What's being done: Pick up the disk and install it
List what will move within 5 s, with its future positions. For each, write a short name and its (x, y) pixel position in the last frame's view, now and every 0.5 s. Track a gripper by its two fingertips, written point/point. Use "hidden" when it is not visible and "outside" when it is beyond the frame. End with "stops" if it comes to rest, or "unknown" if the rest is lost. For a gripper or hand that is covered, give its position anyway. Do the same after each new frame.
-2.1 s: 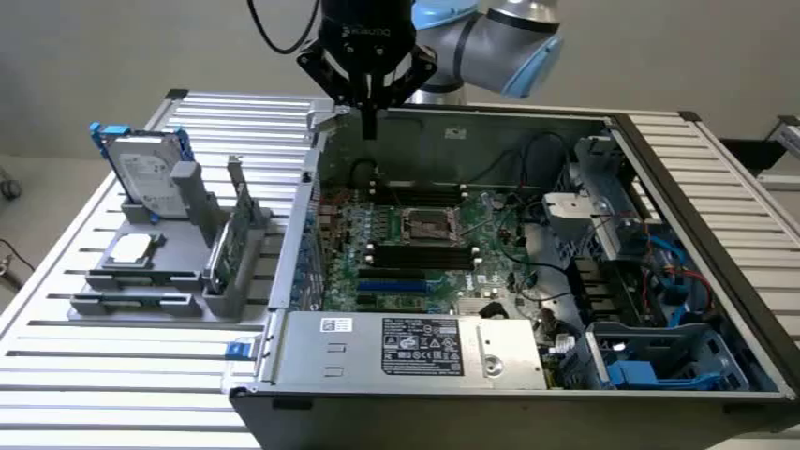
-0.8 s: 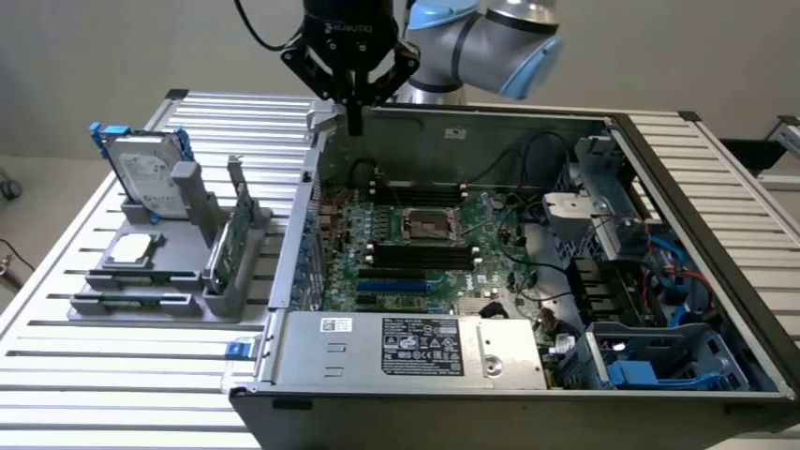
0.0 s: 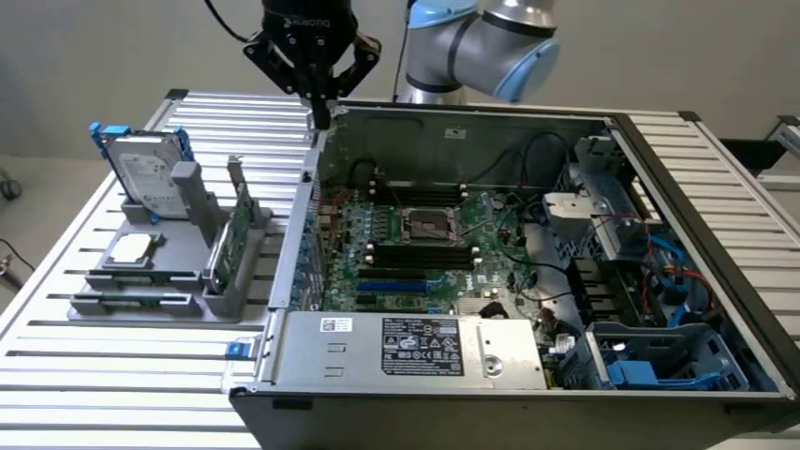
gripper: (329, 132)/(328, 132) (309, 129)/(308, 129) (289, 126)/(288, 126) (269, 123)/(269, 123) (250, 119)/(250, 119) (232, 115)/(231, 115) (214, 112)/(213, 112) (196, 109)/(195, 109) (178, 108)/(177, 108) (160, 106)/(159, 106) (142, 105)/(142, 105)

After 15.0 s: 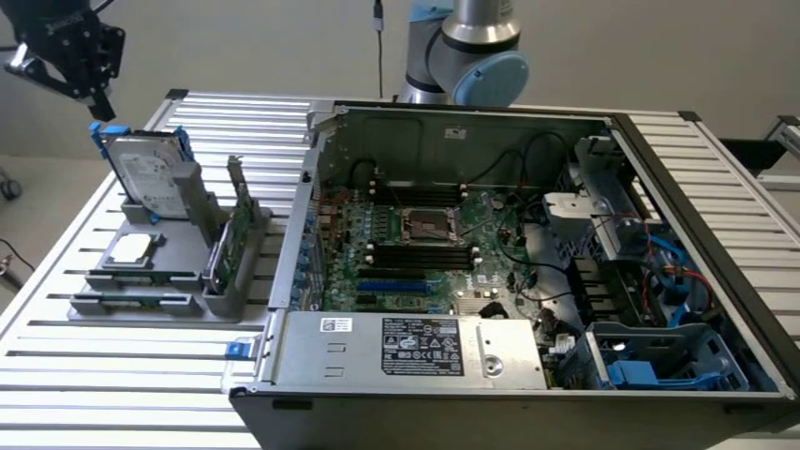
gripper: (110, 123)/(109, 124) (110, 123)/(109, 124) (111, 123)/(110, 123) (112, 120)/(112, 121) (114, 121)/(113, 121) (119, 118)/(111, 128) (121, 116)/(109, 134) (124, 120)/(111, 140) (127, 126)/(115, 146) (129, 131)/(118, 152) (132, 137)/(121, 157)

